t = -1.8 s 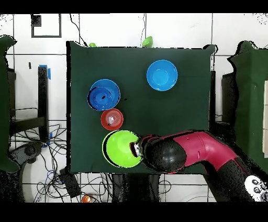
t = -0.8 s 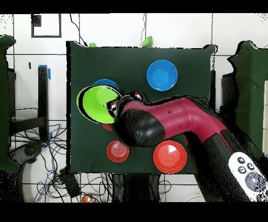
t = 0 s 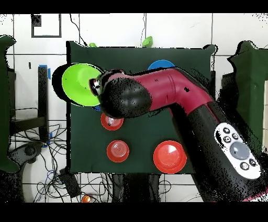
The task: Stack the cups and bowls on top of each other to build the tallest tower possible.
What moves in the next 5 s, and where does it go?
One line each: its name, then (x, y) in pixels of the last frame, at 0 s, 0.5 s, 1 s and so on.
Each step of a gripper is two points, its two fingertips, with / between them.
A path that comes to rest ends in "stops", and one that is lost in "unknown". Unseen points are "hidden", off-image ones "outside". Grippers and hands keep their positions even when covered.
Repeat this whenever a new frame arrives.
green bowl: (83, 85) (98, 88) (108, 90) (109, 92) (108, 94) (107, 98) (107, 101) (107, 103) (106, 103) (104, 102) (100, 103)
gripper: (104, 76)/(104, 76) (118, 82)/(118, 82) (125, 84)/(125, 84) (126, 86)/(126, 86) (123, 89)/(123, 89) (121, 93)/(121, 93) (121, 97)/(121, 97) (121, 98)/(121, 98) (121, 98)/(121, 98) (119, 98)/(119, 98) (115, 98)/(115, 98)

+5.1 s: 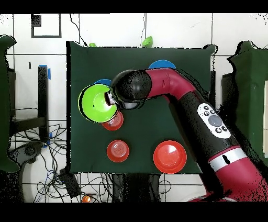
gripper: (114, 98)/(114, 98) (110, 99)/(110, 99) (110, 99)/(110, 99) (112, 100)/(112, 100) (112, 99)/(112, 99) (110, 97)/(118, 94) (110, 95)/(118, 93) (110, 94)/(119, 92) (113, 93)/(122, 91) (122, 94)/(132, 93) (153, 92)/(163, 90)

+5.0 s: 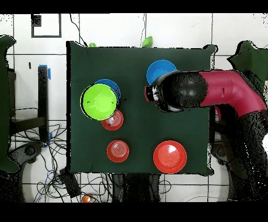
gripper: (153, 92)/(163, 90) (165, 92)/(175, 91) (152, 87)/(162, 85) (145, 96)/(154, 94) (154, 112)/(163, 109) (156, 118)/(164, 114) (150, 118)/(157, 115) (150, 125)/(158, 122) (159, 133)/(168, 131) (155, 140)/(163, 137) (140, 144)/(148, 141)

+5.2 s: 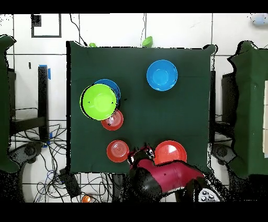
large red bowl: (170, 157) (170, 157) (170, 157) (170, 157) (170, 157) (170, 157) (170, 157) (170, 157) (170, 157) (171, 155) (175, 150)
gripper: (137, 146)/(145, 143) (131, 151)/(138, 148) (139, 157)/(146, 154) (149, 156)/(157, 154) (147, 152)/(155, 150) (143, 152)/(150, 150) (144, 150)/(151, 147) (148, 147)/(155, 144) (152, 149)/(159, 146) (151, 152)/(158, 149) (157, 153)/(157, 153)

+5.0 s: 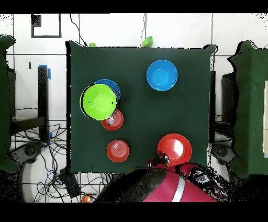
large red bowl: (175, 150) (176, 145) (172, 129) (178, 125) (175, 111) (161, 106) (144, 103) (128, 100) (114, 99) (103, 99) (102, 101)
gripper: (158, 153)/(158, 153) (160, 153)/(160, 153) (158, 139)/(158, 139) (160, 129)/(160, 129) (154, 117)/(154, 117) (136, 111)/(136, 111) (119, 108)/(119, 108) (104, 108)/(104, 108) (90, 107)/(90, 107) (81, 107)/(81, 107) (81, 108)/(81, 108)

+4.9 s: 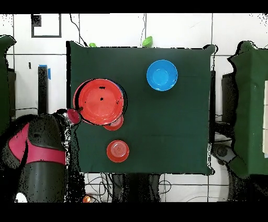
large red bowl: (100, 101) (106, 101) (107, 101) (104, 100) (100, 101) (100, 102) (100, 102) (101, 104) (101, 106) (97, 108) (92, 106)
gripper: (80, 108)/(80, 108) (85, 106)/(85, 106) (88, 106)/(88, 106) (84, 105)/(84, 105) (80, 106)/(80, 106) (80, 107)/(80, 107) (80, 107)/(80, 107) (80, 108)/(80, 108) (81, 110)/(81, 110) (77, 111)/(77, 111) (73, 110)/(73, 110)

